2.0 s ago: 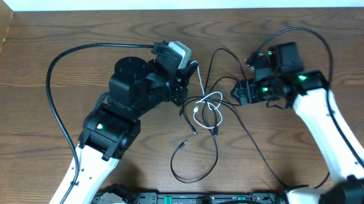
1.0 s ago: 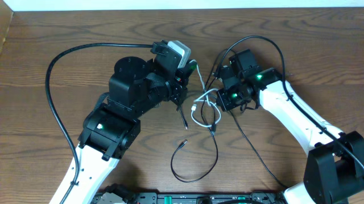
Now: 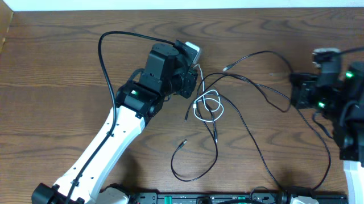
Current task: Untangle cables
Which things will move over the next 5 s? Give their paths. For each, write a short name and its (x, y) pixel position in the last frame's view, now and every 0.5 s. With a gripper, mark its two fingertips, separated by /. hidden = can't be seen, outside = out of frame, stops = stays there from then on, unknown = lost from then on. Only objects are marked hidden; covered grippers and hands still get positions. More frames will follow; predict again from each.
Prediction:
white cable: (206, 100) (205, 100) (204, 100) (203, 99) (203, 100) (203, 101) (203, 102) (203, 103) (210, 108) (219, 104) (204, 98)
long black cable: (262, 116) (260, 119) (255, 121) (255, 121) (255, 121) (255, 121) (255, 121) (255, 121) (255, 120) (259, 118) (255, 117)
short black cable: (215, 129) (214, 129) (214, 130) (214, 130) (214, 130) (214, 130) (214, 130) (214, 130) (236, 114) (275, 98) (290, 102)
robot's left gripper: (195, 70)/(196, 71) (192, 68)/(193, 69) (188, 63)/(190, 64) (186, 63)/(188, 64) (186, 65)/(187, 65) (186, 66)/(187, 66) (186, 66)/(187, 66) (185, 67)/(186, 67) (183, 68)/(184, 69) (176, 69)/(177, 70) (121, 61)/(122, 61)
robot's right gripper: (294, 76)/(294, 76) (281, 77)/(305, 82) (240, 80)/(255, 77) (208, 84)/(220, 82) (201, 80)/(212, 80) (201, 85)/(211, 86) (205, 85)/(207, 85) (204, 85)/(204, 85) (254, 68)/(254, 68) (338, 79)/(338, 79) (359, 86)/(359, 86)

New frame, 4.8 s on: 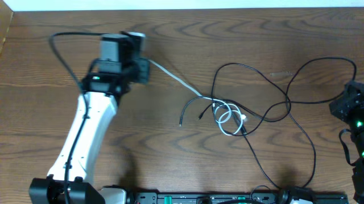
white cable: (213, 101) (191, 94) (189, 93) (190, 94) (191, 94) stops
long black cable: (258, 118) (249, 116) stops
short black cable: (287, 100) (295, 104) (290, 105) (270, 98) (262, 96) stops
robot's left gripper: (143, 63)/(144, 63) (102, 60)/(103, 60) (104, 60)/(105, 59) (118, 58)/(119, 58) (128, 56)/(129, 56) (132, 54)/(134, 54) (129, 54)/(130, 54) (133, 54)/(134, 54) stops
robot's right gripper: (351, 82)/(351, 82) outside (352, 101)/(352, 101) (301, 79)/(303, 80) (264, 83)/(293, 93) (245, 99)/(273, 112) (239, 104)/(258, 125) (243, 102)/(255, 123) (242, 101)/(254, 123) (244, 106)/(254, 124) (249, 108)/(259, 126)

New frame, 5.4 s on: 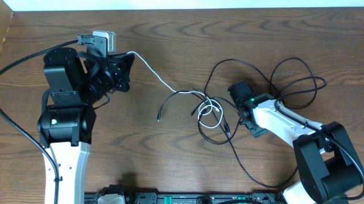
white cable: (192, 93) (191, 93) (184, 99) (182, 101) (182, 101) (184, 99) stops
long black cable: (248, 116) (247, 115) (239, 115) stops
short black cable: (262, 97) (262, 99) (257, 100) (259, 99) (287, 93) (302, 98) (285, 99) (274, 105) (267, 111) stops
robot's left gripper: (131, 55)/(133, 55) (131, 55)/(132, 56) (131, 56)/(133, 56) (131, 57)/(133, 57) (131, 58)/(133, 59) (130, 59)/(131, 59) (127, 58)/(129, 59) (123, 58)/(125, 59) (122, 60)/(126, 61) stops
robot's right gripper: (251, 111)/(261, 129) (256, 114)/(256, 114) (247, 113)/(247, 113) (252, 78)/(252, 78) (337, 58)/(337, 58) outside (314, 77)/(314, 77) (281, 102)/(281, 102) (266, 107)/(274, 108) (265, 105)/(278, 106) (241, 108)/(251, 112)

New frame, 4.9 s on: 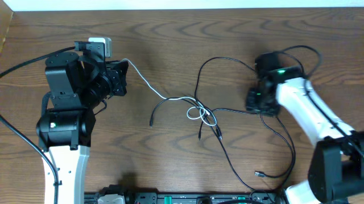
short black cable: (267, 109) (267, 109) (267, 109) (267, 108) (266, 106) (259, 96) stops
robot's left gripper: (121, 62)/(127, 63) (121, 64)/(127, 64) (121, 64)/(127, 64) (121, 64)/(127, 64) (121, 64)/(127, 64) (124, 64)/(129, 65) (125, 64)/(131, 65) (126, 61)/(132, 62) (133, 61)/(139, 62) stops
robot's right gripper: (249, 109)/(259, 112) (230, 115)/(240, 122) (228, 107)/(237, 115) (220, 99)/(230, 106) (239, 103)/(240, 104) (233, 68)/(233, 68) (286, 36)/(295, 41) (264, 54)/(279, 61) (236, 81)/(250, 86) (235, 91)/(248, 97) (236, 95)/(249, 101)

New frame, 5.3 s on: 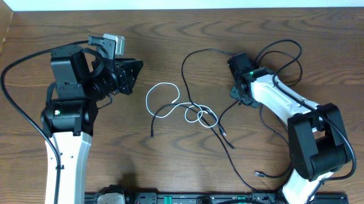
white cable: (184, 106) (185, 106) (185, 106) (185, 106) (186, 106) (188, 106) (191, 105) stops
long black cable: (237, 116) (237, 116) (237, 116) (239, 119) (240, 121) (243, 121) (247, 121) stops
short black cable: (259, 96) (259, 96) (258, 95) (233, 86) (245, 71) (278, 74) (301, 90) (301, 93) (285, 82) (280, 73) (280, 71)
robot's right gripper: (241, 94)/(252, 100) (243, 94)/(254, 99) (243, 95)/(252, 100) (241, 87)/(241, 87) (299, 35)/(299, 35) outside outside (348, 33)/(351, 35) (281, 48)/(301, 54) (254, 68)/(273, 79) (259, 81)/(277, 94)

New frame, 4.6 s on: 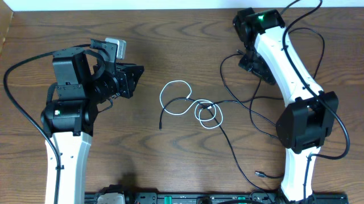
short black cable: (280, 71) (280, 71) (280, 71) (279, 70) (279, 70) (283, 61) (288, 46) (306, 42) (332, 47) (359, 51) (361, 52)
robot's right gripper: (255, 71)/(273, 83) (259, 83)/(276, 96) (257, 89)/(274, 102) (261, 90)/(278, 105) (257, 90)/(268, 101) (255, 91)/(255, 91) (273, 57)/(273, 57) outside outside outside outside

